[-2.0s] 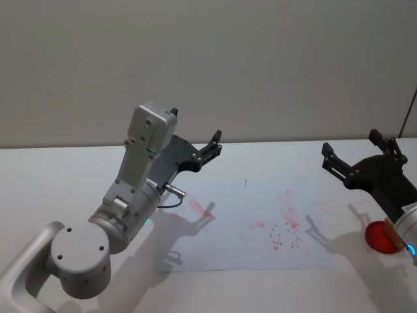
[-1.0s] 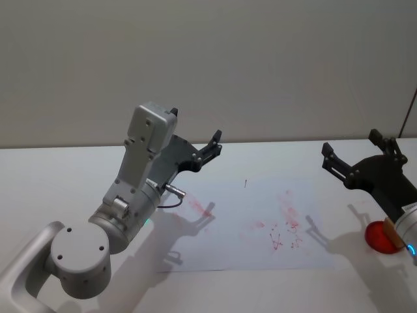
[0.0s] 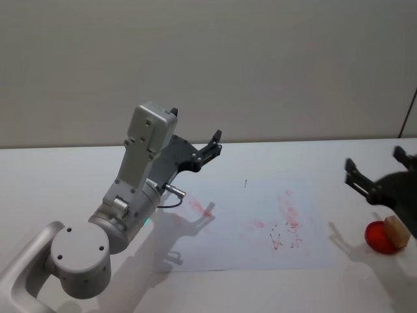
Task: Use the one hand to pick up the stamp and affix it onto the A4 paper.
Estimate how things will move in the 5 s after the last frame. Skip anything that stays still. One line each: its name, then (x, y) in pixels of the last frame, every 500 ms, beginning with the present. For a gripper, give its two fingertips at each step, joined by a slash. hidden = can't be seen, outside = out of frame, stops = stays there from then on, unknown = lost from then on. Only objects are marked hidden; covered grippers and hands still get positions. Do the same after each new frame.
wooden stamp: (395, 232) (395, 232) (395, 232) (395, 232) (394, 232) (393, 233) (391, 233) (388, 231) (375, 214) (336, 197) (286, 207)
robot's right gripper: (348, 165)/(394, 153) (377, 195)/outside (379, 217)/outside (375, 229)/outside (365, 233)/(407, 220) (364, 233)/(404, 222) (372, 230)/(394, 224) (379, 229)/(389, 226) (365, 210)/(375, 207) (325, 189)/(334, 185) (272, 202)/(279, 197)

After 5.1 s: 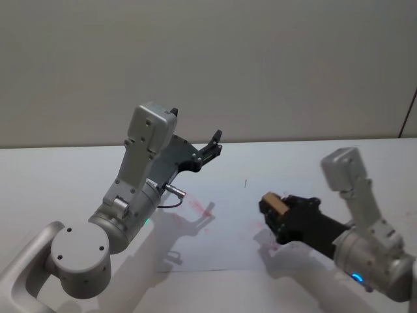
wooden stamp: (276, 210) (267, 222) (259, 235) (260, 226) (261, 217) (271, 202) (320, 174) (371, 195) (384, 205) (385, 220) (382, 224)
robot's right gripper: (263, 207)/(270, 201) (246, 223)/(253, 217) (248, 235)/(255, 229) (248, 242)/(256, 237) (248, 242)/(255, 236) (252, 196)/(260, 191) (307, 166)/(316, 162) (359, 191)/(368, 187) (372, 200)/(381, 197) (374, 218)/(383, 214) (373, 222)/(382, 218)

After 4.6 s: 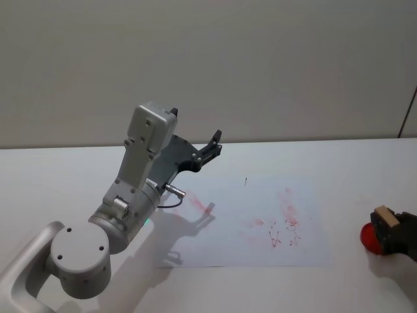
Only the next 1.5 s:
wooden stamp: (386, 223) (382, 225) (379, 227) (379, 228)
robot's right gripper: (374, 219)/(383, 216) (372, 222)/(381, 218) (367, 223)/(376, 219) (359, 225)/(379, 217)

